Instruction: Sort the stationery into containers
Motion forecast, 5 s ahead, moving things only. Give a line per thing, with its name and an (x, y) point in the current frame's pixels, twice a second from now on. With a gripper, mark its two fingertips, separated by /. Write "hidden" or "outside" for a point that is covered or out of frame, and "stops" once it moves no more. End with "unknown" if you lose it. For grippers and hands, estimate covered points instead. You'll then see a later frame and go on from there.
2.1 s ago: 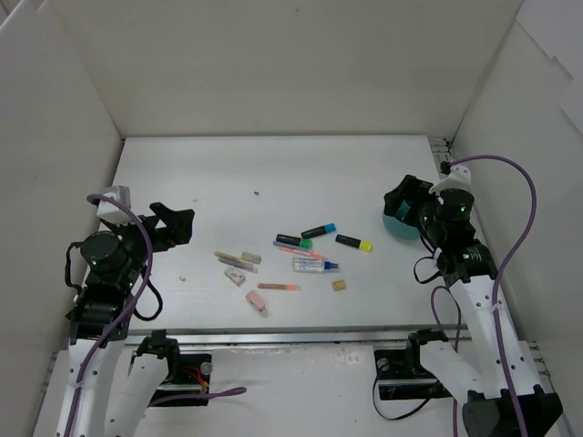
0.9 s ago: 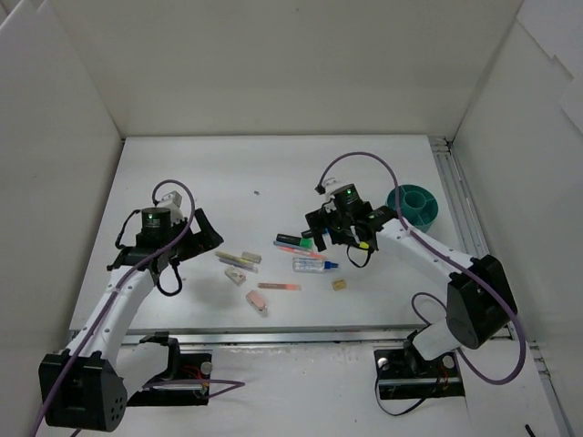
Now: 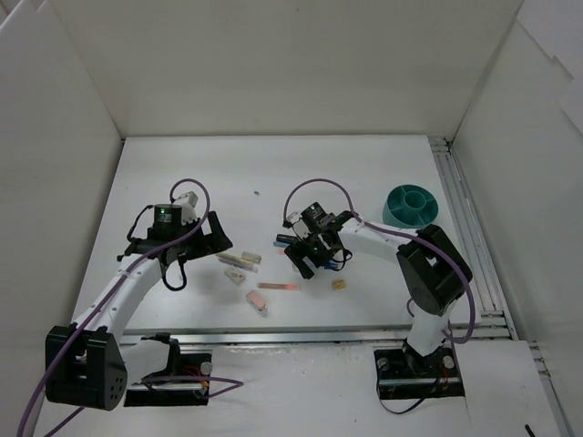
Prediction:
clear bottle with blue cap: (314, 266) (312, 267) hidden hidden (425, 185) (425, 192) (422, 197) hidden hidden (414, 201) (414, 201)
robot's left gripper: (205, 250)/(231, 244) (203, 248)/(230, 243) (200, 243)/(227, 238) (192, 238)/(220, 232) (188, 240)/(217, 232) (190, 242)/(219, 234) (188, 240)/(217, 231) (185, 237)/(214, 228) (183, 239)/(213, 231) (189, 239)/(217, 232) (195, 241)/(223, 235)
robot's right gripper: (304, 277)/(322, 261) (313, 275)/(318, 269) (327, 225)/(332, 216) (395, 177)/(397, 167) (432, 185)/(431, 176) (434, 200)/(432, 192) (428, 203)/(426, 195) (417, 194)/(413, 175) (342, 154)/(374, 137) (309, 206)/(336, 218) (309, 221)/(327, 234)

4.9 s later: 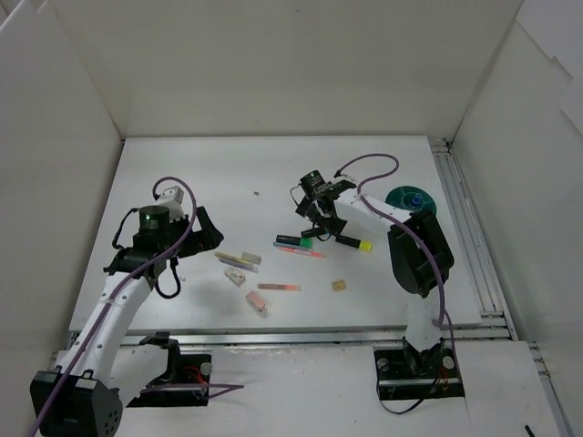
black highlighter with blue cap: (318, 230) (317, 226) hidden hidden hidden hidden hidden hidden (395, 197) hidden hidden
slim light blue pen: (293, 247) (290, 257) (283, 272) (277, 285) stops
slim neon orange pen: (302, 252) (298, 268) (292, 284) (288, 295) stops
robot's right gripper: (307, 216)/(328, 230) (319, 224)/(323, 228) (318, 198)/(323, 201) (374, 158)/(380, 159) (399, 175)/(406, 175) (396, 183)/(403, 183) (382, 176)/(407, 182) (353, 220)/(375, 241) (351, 230)/(364, 248) (356, 232)/(360, 235) (374, 165)/(377, 166)

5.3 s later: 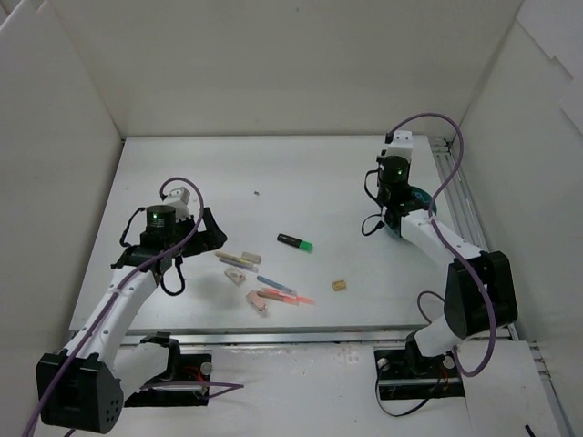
black highlighter with green cap: (294, 242) (294, 242) (294, 242) (294, 242) (294, 242) hidden hidden hidden (402, 183) (400, 190) (393, 195)
robot's left gripper: (198, 242)/(225, 236) (198, 241)/(225, 235) (195, 239)/(223, 233) (193, 241)/(221, 235) (193, 241)/(221, 235) (190, 243)/(219, 236) (186, 243)/(215, 236) (180, 245)/(210, 236) stops
robot's right gripper: (393, 167)/(397, 167) (395, 183)/(398, 183) (374, 184)/(396, 182) (302, 227)/(317, 206) (301, 251)/(311, 233) (303, 251)/(305, 246) (332, 205)/(334, 199) (403, 174)/(402, 168) (410, 188)/(408, 182) (414, 195)/(411, 190) (405, 199)/(402, 194)

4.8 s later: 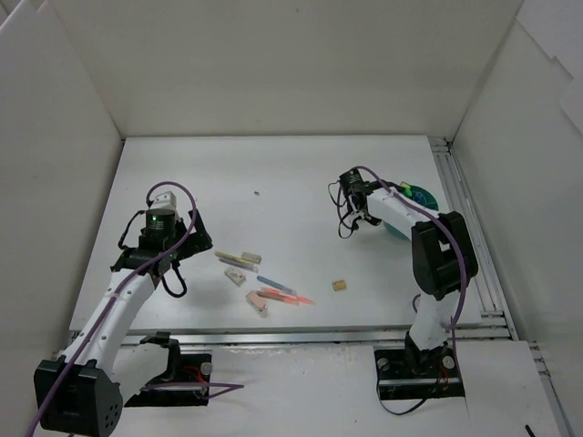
slim light blue pen: (277, 285) (277, 285) (277, 285) (277, 285) (277, 285) (277, 285) hidden hidden hidden (404, 193) hidden
robot's left gripper: (179, 248)/(209, 238) (180, 248)/(209, 238) (178, 243)/(208, 233) (181, 250)/(210, 240) (189, 261)/(216, 251) (191, 259)/(219, 251) (191, 259)/(219, 251) (190, 259)/(218, 251) (190, 258)/(218, 249) (191, 250)/(220, 239) (204, 241)/(233, 231)
robot's right gripper: (408, 198)/(405, 193) (404, 203)/(397, 190) (387, 178)/(382, 146) (302, 215)/(321, 188) (267, 272)/(285, 247) (270, 285)/(287, 262) (281, 279)/(285, 273) (297, 257)/(298, 256) (348, 173)/(348, 172) (404, 197)/(404, 196) (414, 213)/(414, 212)

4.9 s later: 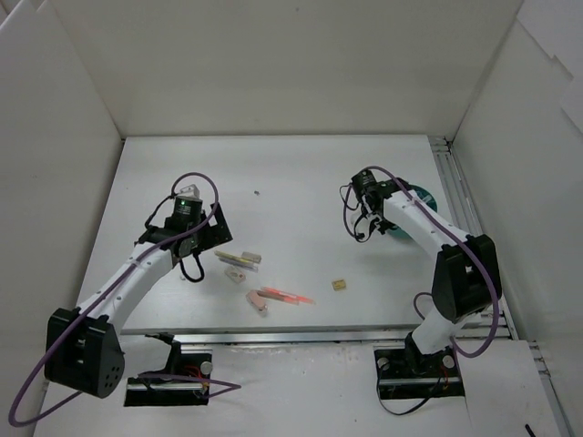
slim neon orange pen: (288, 295) (288, 295) (288, 295) (288, 295) hidden hidden (291, 278) hidden (295, 261) stops
brownish pen with orange cap: (278, 298) (278, 298) (278, 298) (278, 298) hidden hidden (278, 294) hidden hidden hidden (392, 186)
robot's left gripper: (201, 245)/(230, 235) (205, 242)/(233, 231) (205, 243)/(233, 231) (201, 257)/(230, 246) (204, 265)/(232, 257) (203, 269)/(231, 261) (201, 271)/(230, 263) (197, 271)/(226, 262) (193, 271)/(222, 262) (192, 262)/(222, 254) (195, 244)/(227, 239)
robot's right gripper: (415, 209)/(414, 208) (411, 217)/(409, 212) (387, 202)/(379, 170) (304, 226)/(321, 196) (282, 320)/(296, 290) (283, 334)/(300, 308) (286, 321)/(306, 299) (278, 314)/(293, 294) (275, 299)/(275, 298) (300, 223)/(300, 222) (367, 168)/(367, 167)

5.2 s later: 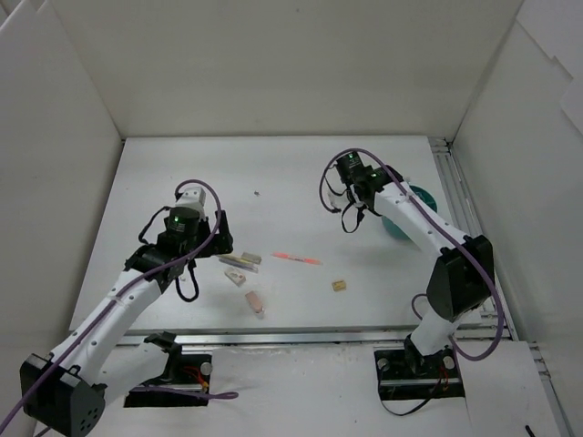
slim neon orange pen: (297, 259) (297, 259) (297, 259) (297, 259) (297, 259) (297, 259) (297, 258) (303, 249) (362, 220) (416, 194) (414, 207)
brownish pen with orange cap: (394, 187) hidden hidden (409, 222) hidden hidden (409, 222) (409, 222) hidden hidden hidden
robot's left gripper: (200, 240)/(232, 237) (231, 232)/(261, 238) (244, 232)/(272, 243) (260, 234)/(283, 253) (220, 252)/(251, 260) (196, 265)/(228, 262) (195, 266)/(227, 264) (194, 265)/(226, 262) (196, 249)/(227, 241) (198, 249)/(228, 241) (201, 250)/(231, 242)
robot's right gripper: (393, 185)/(393, 183) (416, 207)/(415, 206) (409, 218)/(402, 204) (372, 179)/(379, 144) (316, 212)/(333, 185) (294, 261)/(303, 241) (295, 263)/(296, 261) (299, 238)/(299, 238) (366, 173)/(366, 172) (416, 197)/(416, 196) (414, 211)/(413, 210)

